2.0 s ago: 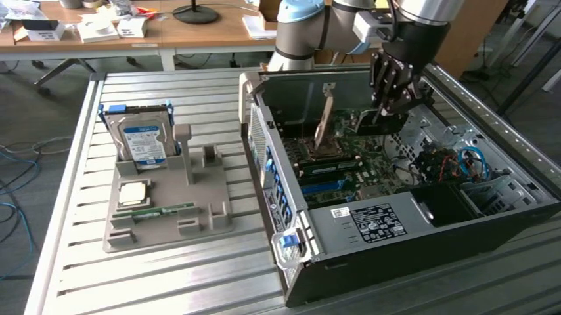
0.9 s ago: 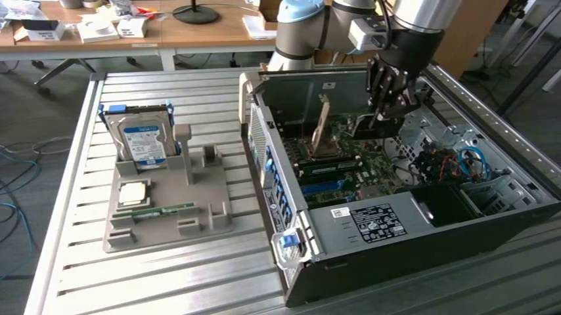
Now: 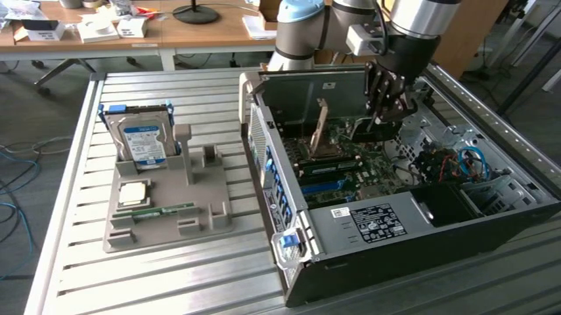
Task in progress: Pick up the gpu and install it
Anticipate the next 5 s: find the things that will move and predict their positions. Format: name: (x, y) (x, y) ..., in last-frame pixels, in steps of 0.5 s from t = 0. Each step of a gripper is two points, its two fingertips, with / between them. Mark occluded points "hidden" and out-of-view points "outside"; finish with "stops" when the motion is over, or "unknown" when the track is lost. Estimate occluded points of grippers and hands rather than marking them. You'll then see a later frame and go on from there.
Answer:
gripper: (370, 122)/(373, 128) (371, 123)/(374, 130) (372, 125)/(375, 132) (371, 126)/(374, 133) (371, 128)/(375, 135) (371, 129)/(375, 135) (370, 129)/(374, 136) (370, 129)/(374, 136) (369, 132)/(372, 138) stops

